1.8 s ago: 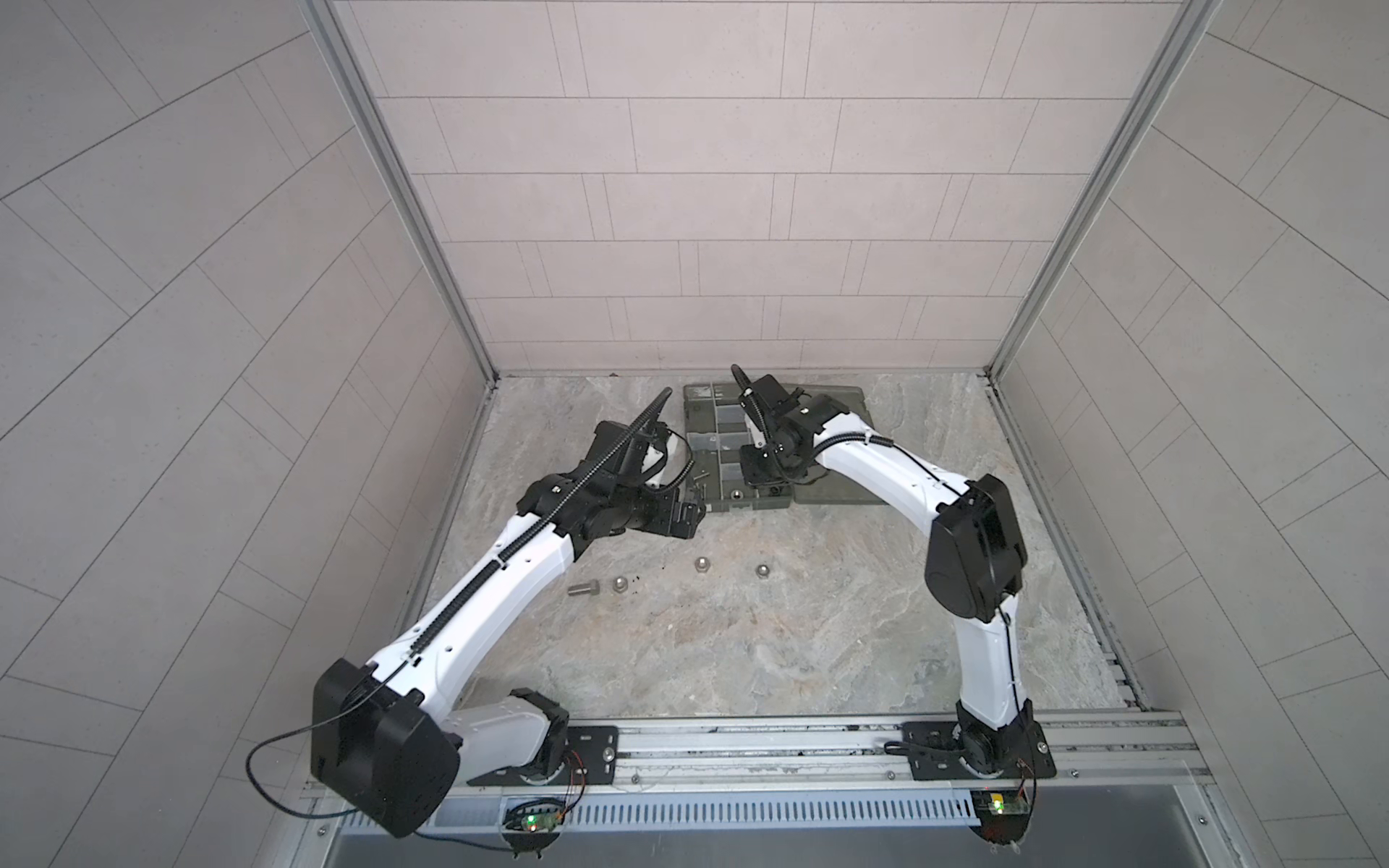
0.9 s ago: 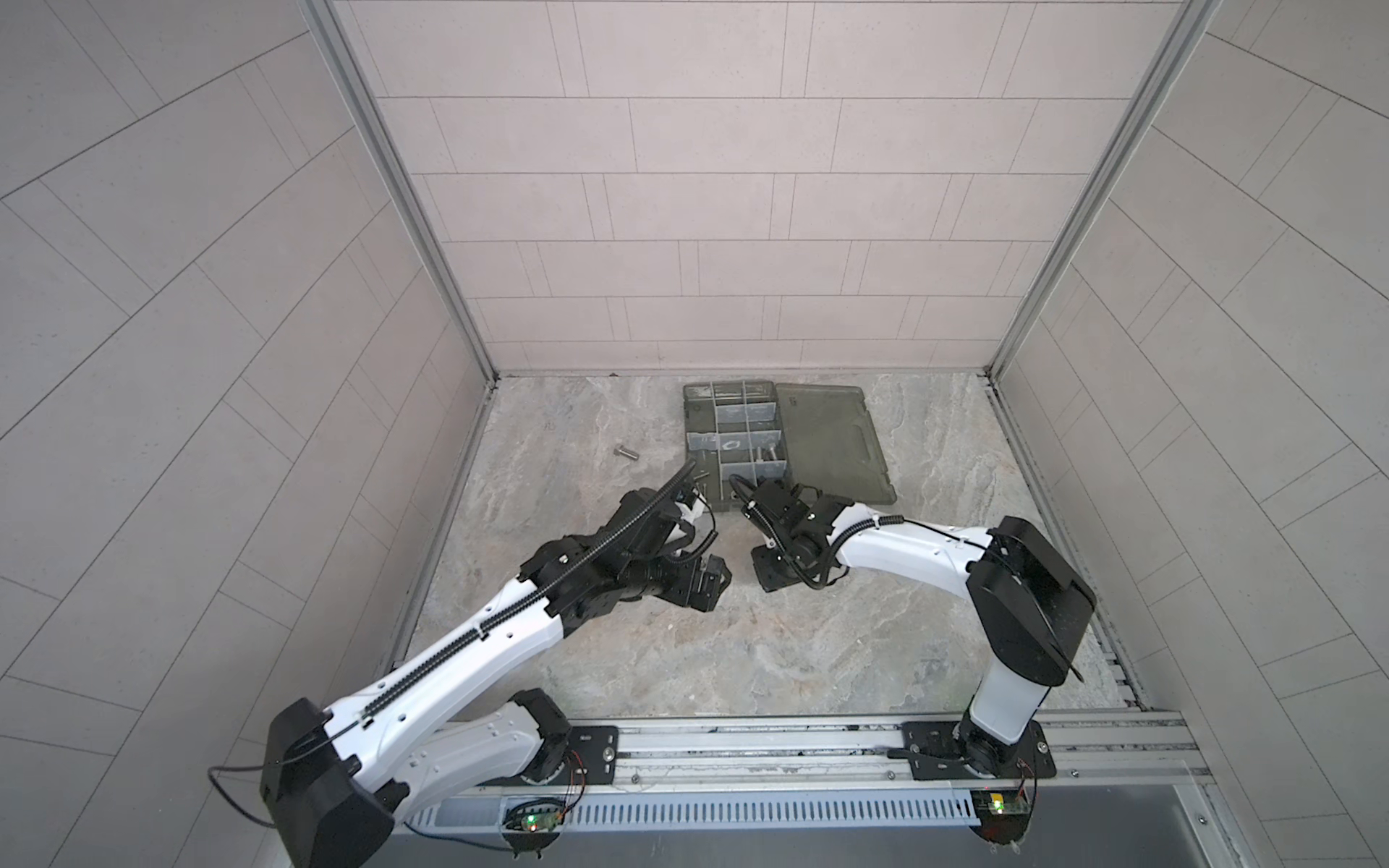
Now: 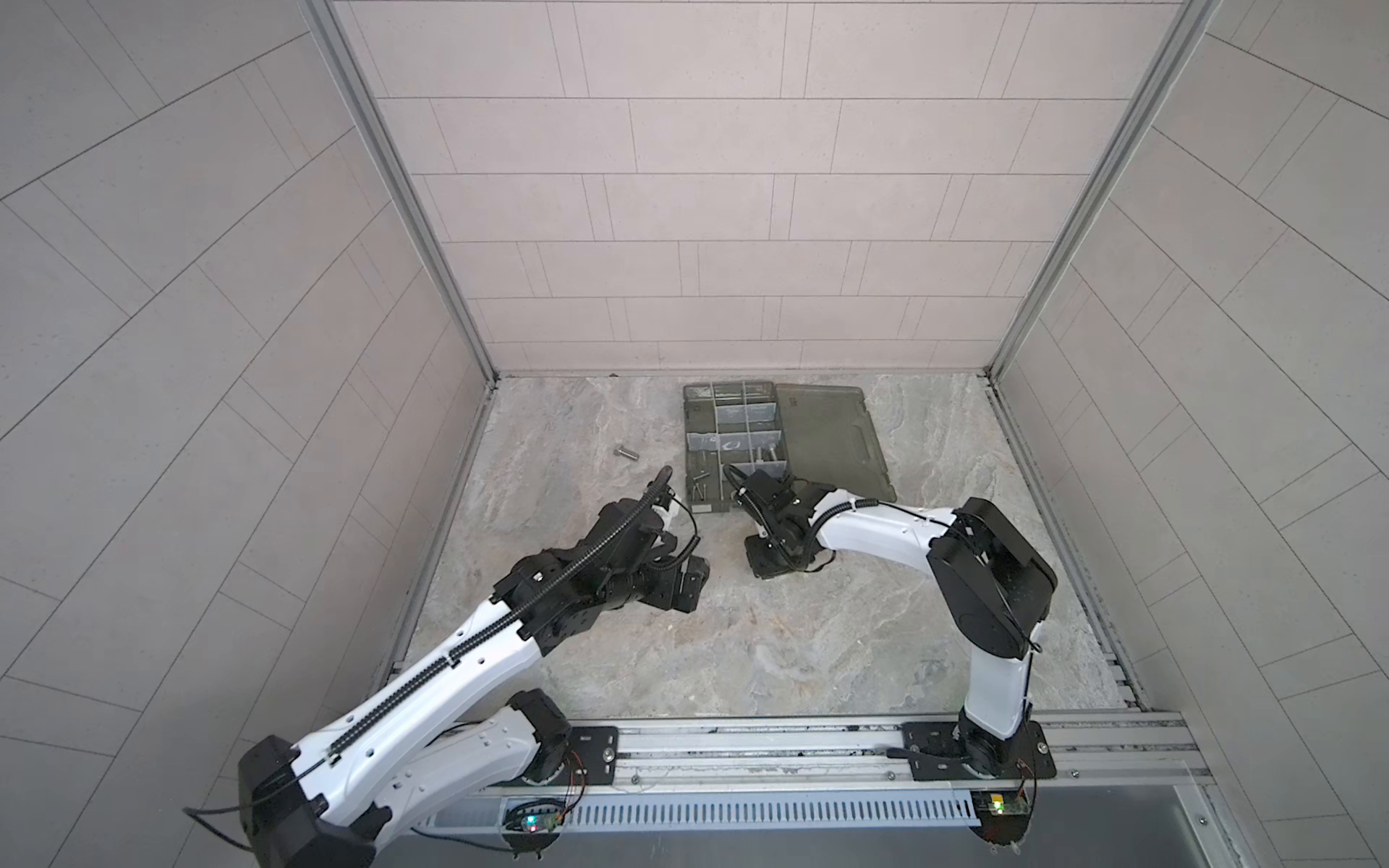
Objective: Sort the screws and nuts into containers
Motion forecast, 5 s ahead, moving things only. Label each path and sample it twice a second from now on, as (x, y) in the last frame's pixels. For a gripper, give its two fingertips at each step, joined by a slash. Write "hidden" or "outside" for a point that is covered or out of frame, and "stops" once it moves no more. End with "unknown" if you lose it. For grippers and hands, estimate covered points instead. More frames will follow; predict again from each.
left gripper: (694, 562)/(686, 586) (694, 562)/(686, 586) (688, 557)/(679, 580) (681, 550)/(674, 574) (677, 545)/(670, 569) (688, 542)/(682, 566) (709, 545)/(701, 566) (708, 552)/(699, 570) (704, 555)/(697, 571) (703, 557)/(698, 569) (715, 531)/(711, 542)
right gripper: (764, 573)/(760, 562) (764, 573)/(760, 562) (752, 538)/(747, 527) (740, 501)/(736, 490) (749, 493)/(745, 478) (783, 521)/(779, 503) (836, 577)/(831, 556) (847, 584)/(845, 562) (854, 579)/(852, 557) (857, 575)/(855, 554) (860, 570)/(858, 548)

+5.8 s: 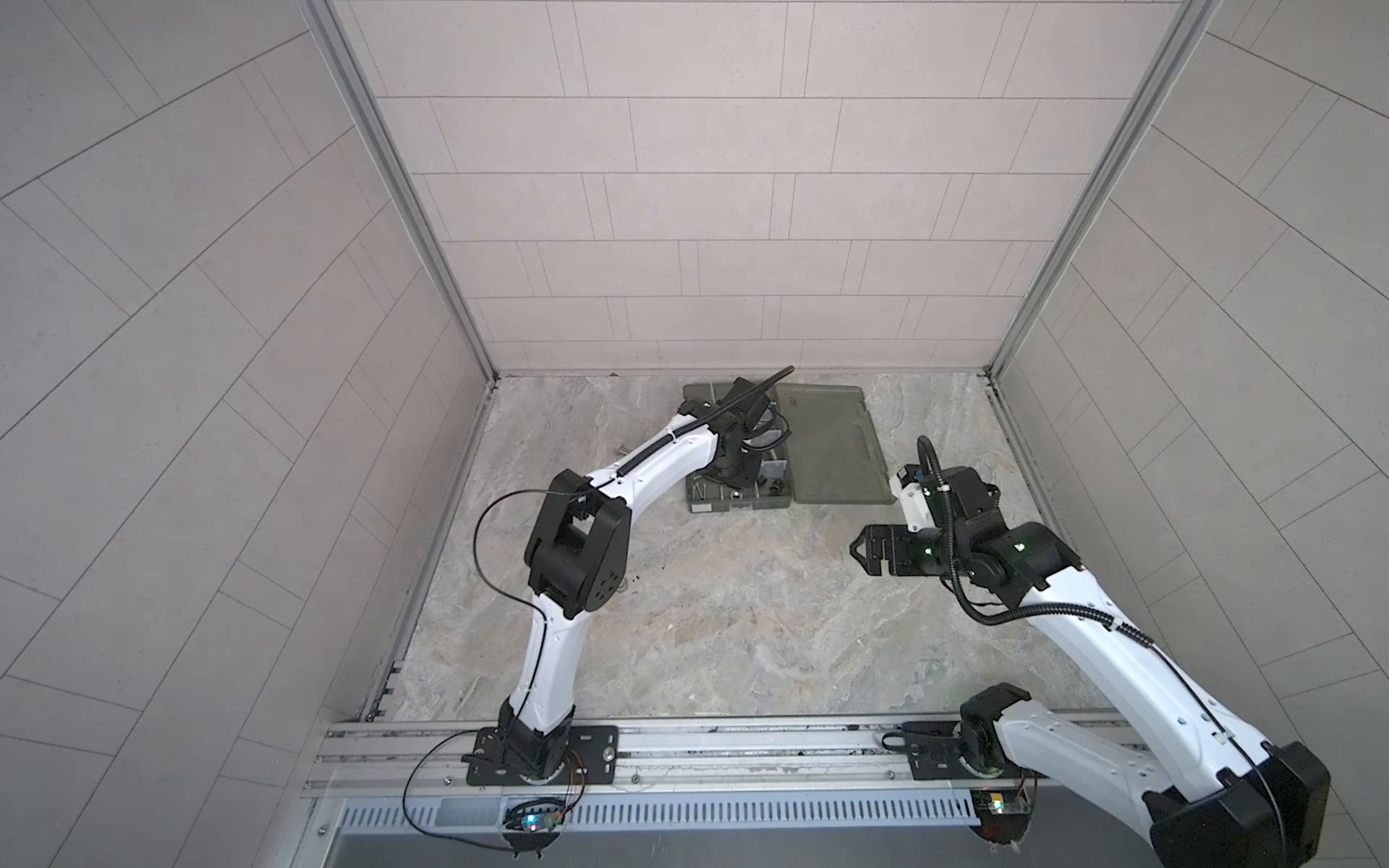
left gripper: (742, 473)/(738, 484) (735, 477)/(729, 491) (710, 493)/(704, 511) (647, 541)/(644, 560) (629, 561)/(627, 578) (624, 570)/(622, 584) (626, 570)/(624, 580) (654, 531)/(652, 542) (681, 493)/(679, 503) (717, 476)/(715, 487) (714, 454)/(713, 467)
right gripper: (866, 558)/(866, 536) (866, 555)/(866, 534) (864, 554)/(864, 532) (849, 561)/(845, 539) (839, 564)/(835, 542) (838, 563)/(834, 541) (838, 561)/(834, 540) (842, 557)/(839, 536) (846, 553)/(844, 532) (853, 551)/(851, 529) (855, 543)/(852, 521)

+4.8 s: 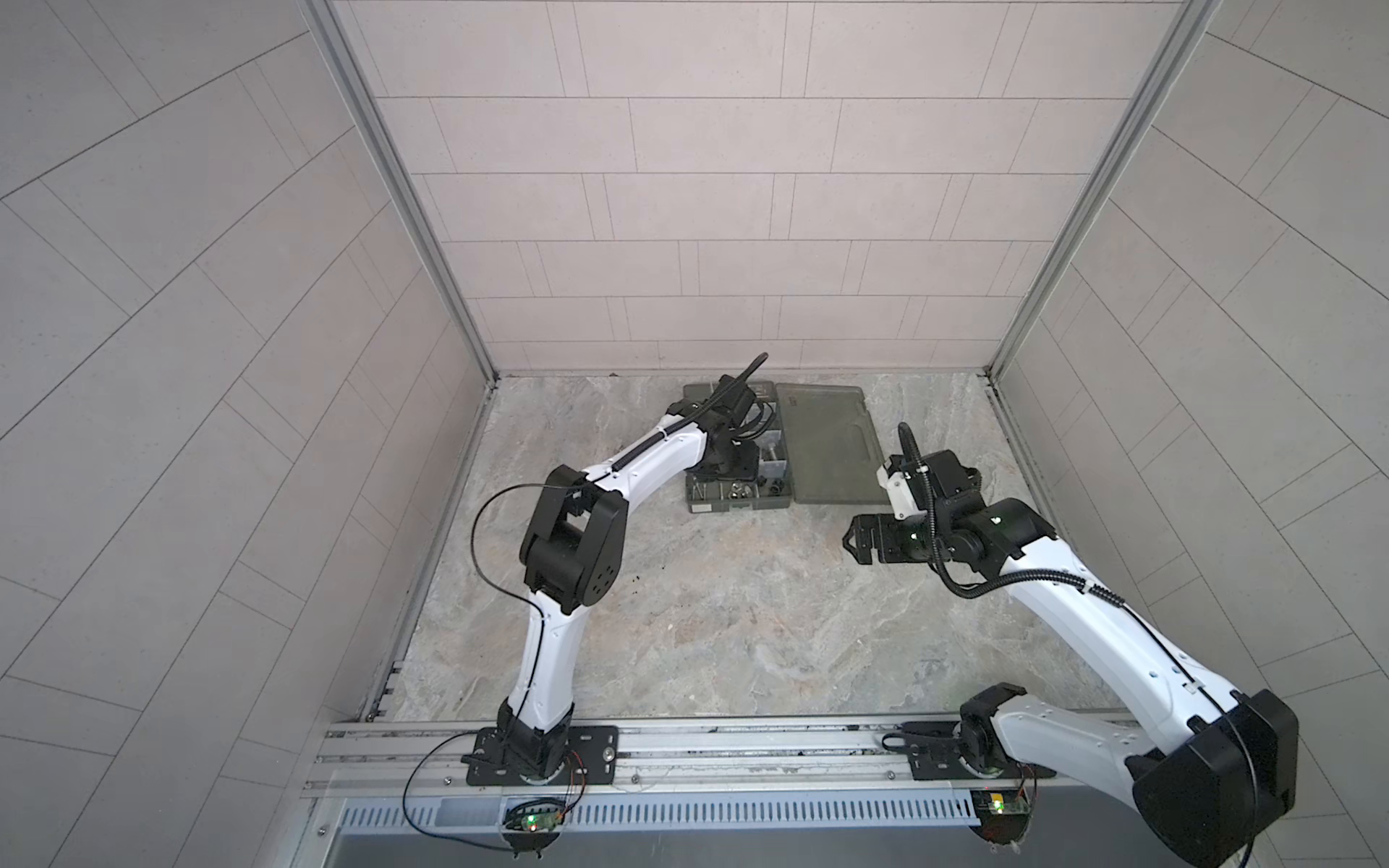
left gripper: (738, 467)/(736, 477) (679, 434)/(679, 451) (629, 486)/(632, 508) (599, 497)/(608, 516) (612, 457)/(621, 472) (633, 447)/(644, 462) stops
right gripper: (857, 549)/(855, 527) (851, 534)/(849, 512) (807, 508)/(803, 488) (738, 475)/(734, 456) (768, 502)/(761, 482) (817, 535)/(811, 513) (833, 529)/(828, 508) stops

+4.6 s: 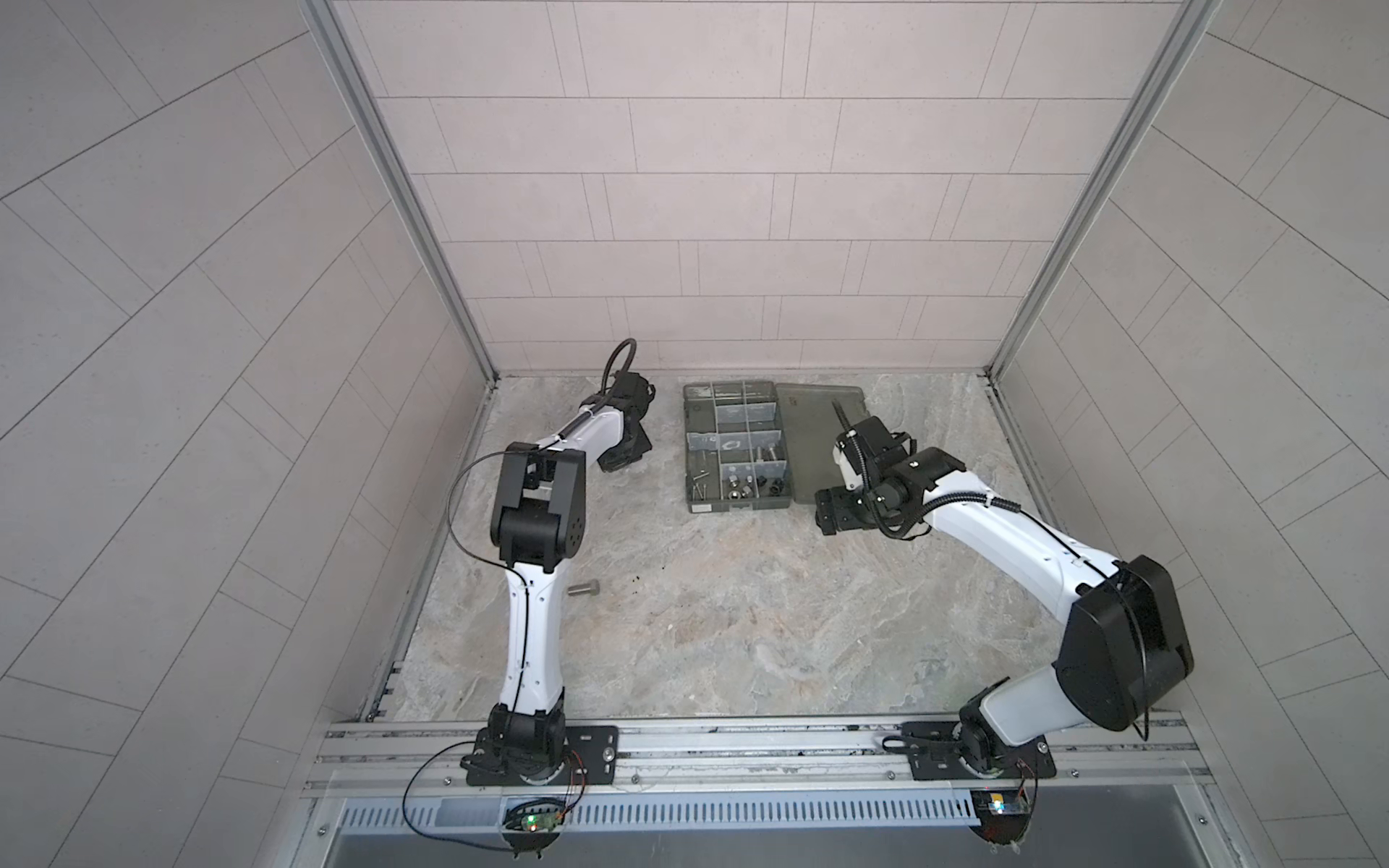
left gripper: (621, 447)/(629, 458) (634, 446)/(640, 456) (688, 444)/(691, 453) (757, 444)/(759, 452) (756, 448)/(758, 458) (751, 447)/(753, 462) (670, 493)/(673, 512) (581, 572)/(595, 589) (571, 577)/(586, 595) stops
right gripper: (831, 523)/(827, 503) (835, 524)/(830, 503) (844, 527)/(841, 505) (857, 529)/(854, 508) (867, 530)/(865, 508) (869, 533)/(866, 511) (842, 540)/(838, 519) (818, 551)/(811, 529) stops

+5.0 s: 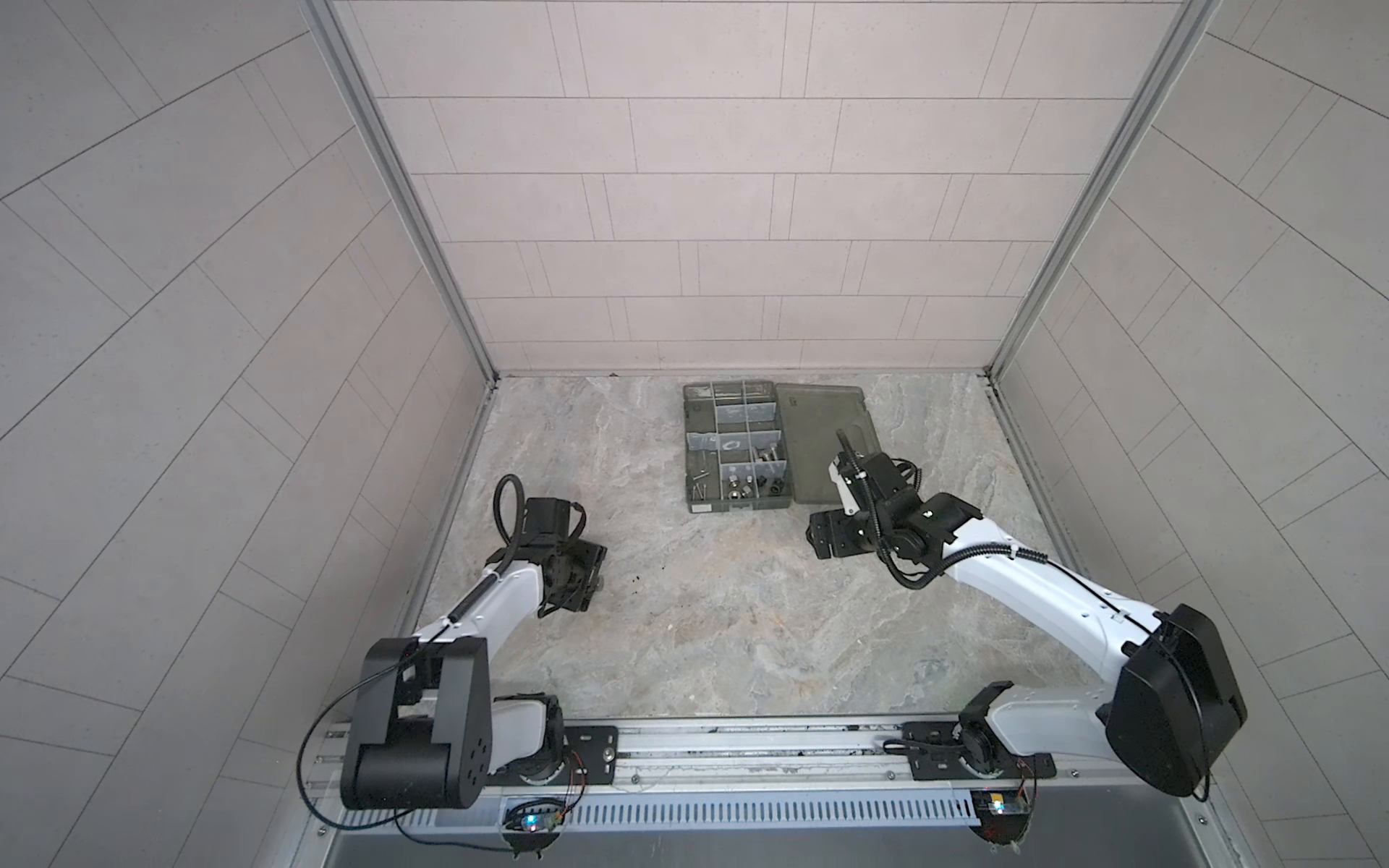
left gripper: (579, 582)/(584, 595) (581, 583)/(585, 595) (583, 586)/(587, 596) (583, 584)/(587, 593) (610, 547)/(614, 555) (677, 478)/(681, 487) (722, 448)/(726, 457) (749, 443)/(754, 452) (729, 441)/(739, 453) (689, 441)/(705, 451) (649, 441)/(671, 449)
right gripper: (823, 547)/(818, 525) (823, 547)/(818, 525) (824, 547)/(819, 525) (825, 547)/(820, 525) (825, 546)/(820, 524) (831, 541)/(827, 519) (841, 538)/(836, 516) (850, 538)/(845, 516) (855, 533)/(852, 511) (861, 523)/(861, 503) (868, 514)/(870, 495)

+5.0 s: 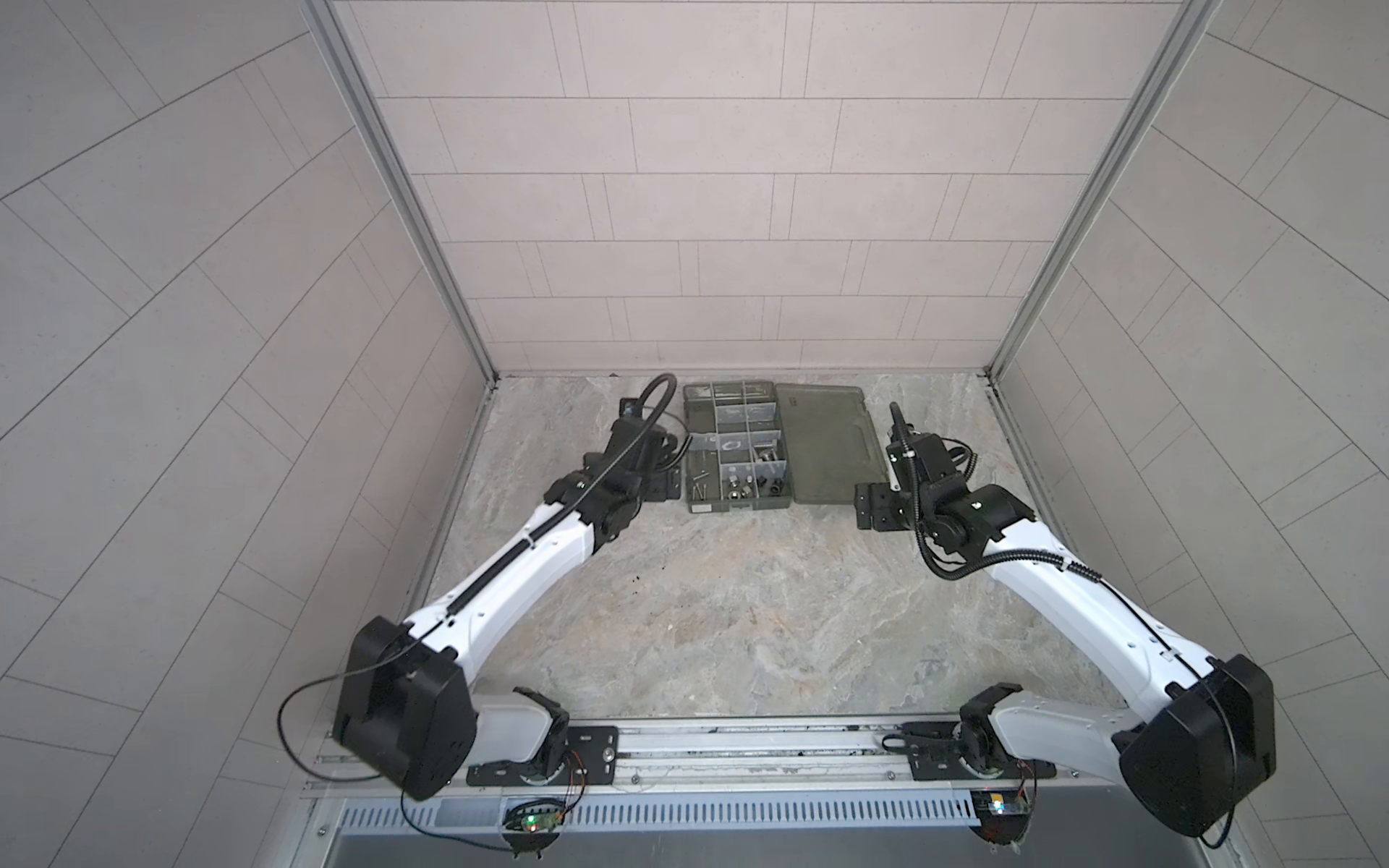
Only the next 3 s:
left gripper: (649, 441)/(671, 449) (605, 469)/(628, 475) (560, 498)/(586, 500) stops
right gripper: (868, 514)/(870, 495) (883, 507)/(894, 494) (898, 500)/(918, 493) (916, 507)/(940, 506) stops

